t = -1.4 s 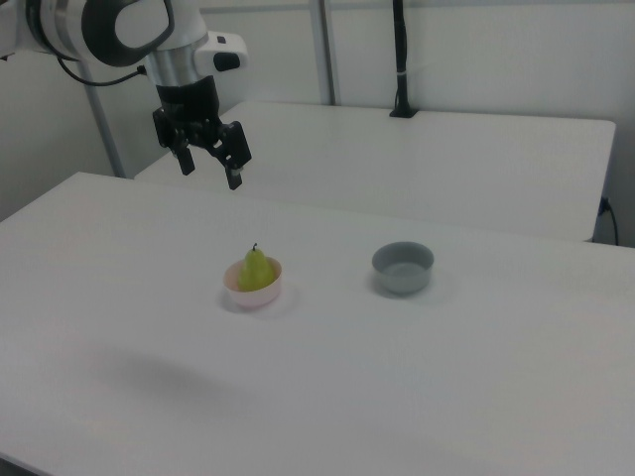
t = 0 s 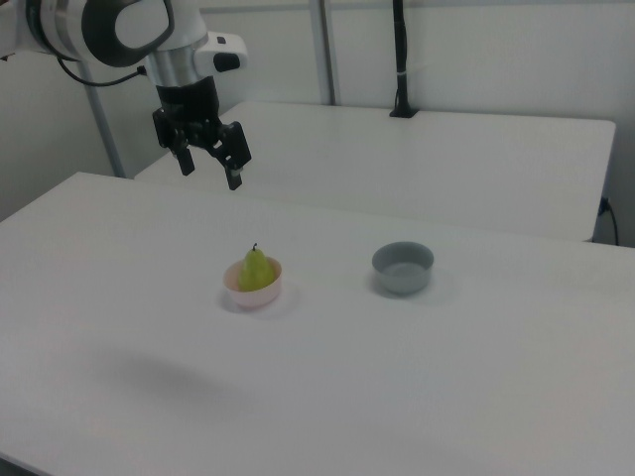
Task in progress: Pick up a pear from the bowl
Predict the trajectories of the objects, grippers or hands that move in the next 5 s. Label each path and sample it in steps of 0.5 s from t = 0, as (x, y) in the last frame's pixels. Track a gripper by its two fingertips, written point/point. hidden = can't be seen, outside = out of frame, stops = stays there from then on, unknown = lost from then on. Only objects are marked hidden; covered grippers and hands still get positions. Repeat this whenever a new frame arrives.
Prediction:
green pear: (256, 272) (256, 272) (256, 272) (256, 272) (256, 272) (256, 272) (256, 272) (260, 258) (265, 241) (279, 240) (316, 276)
robot gripper: (189, 174)/(235, 187) (186, 178)/(238, 189) (199, 198)/(252, 203) (210, 219)/(261, 222) (217, 241)/(261, 246) (227, 256)/(265, 260) (237, 270)/(269, 274) (243, 260)/(274, 263) (247, 242)/(278, 246) (261, 241)/(293, 245) (298, 276)/(332, 281)

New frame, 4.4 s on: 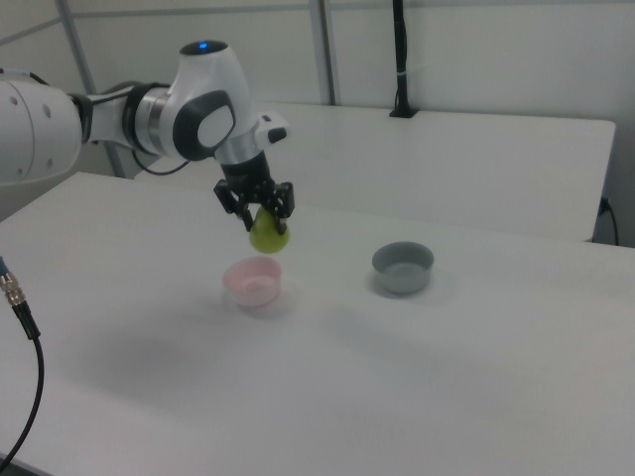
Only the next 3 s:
green pear: (268, 229) (305, 266) (343, 302) (380, 338) (381, 342) (381, 344) (381, 347)
robot gripper: (250, 230)/(282, 234) (287, 266)/(321, 270) (324, 301)/(359, 307) (360, 336)/(398, 343) (322, 294)/(363, 303) (281, 249)/(327, 261) (241, 205)/(290, 219)

